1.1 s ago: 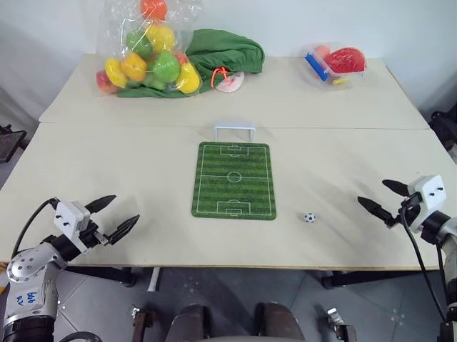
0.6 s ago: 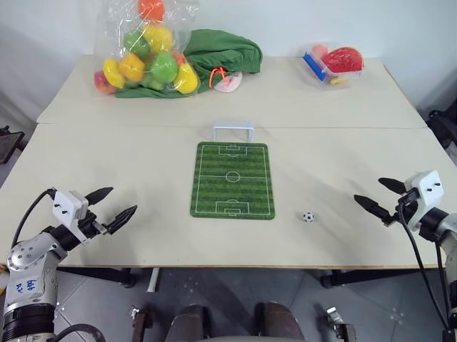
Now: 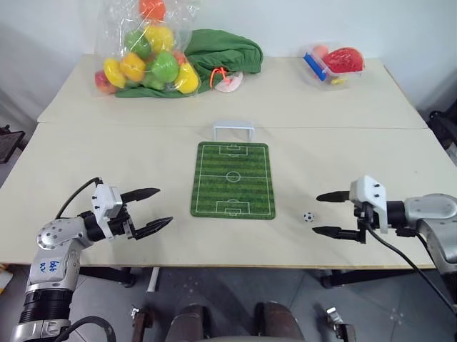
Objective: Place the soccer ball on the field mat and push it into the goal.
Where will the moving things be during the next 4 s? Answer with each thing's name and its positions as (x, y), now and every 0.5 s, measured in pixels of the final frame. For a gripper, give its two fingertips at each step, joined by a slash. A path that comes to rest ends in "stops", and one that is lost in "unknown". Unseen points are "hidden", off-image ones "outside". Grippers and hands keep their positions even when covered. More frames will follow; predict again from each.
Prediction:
small soccer ball: (309, 217) (309, 217) (288, 188) (228, 206) (229, 202) (230, 201) (231, 200) (231, 200) (232, 161)
left gripper: (161, 190)/(173, 217) (160, 193)/(173, 221) (159, 192)/(172, 219) (165, 192)/(176, 224) (159, 198)/(171, 228) (160, 194)/(172, 224) (161, 190)/(173, 220) stops
right gripper: (316, 198)/(312, 229) (305, 204)/(303, 226) (283, 183)/(282, 195) (223, 202)/(223, 213) (224, 198)/(226, 209) (223, 188)/(224, 203) (220, 177)/(222, 196) (224, 212)/(224, 217) (234, 157)/(234, 160)

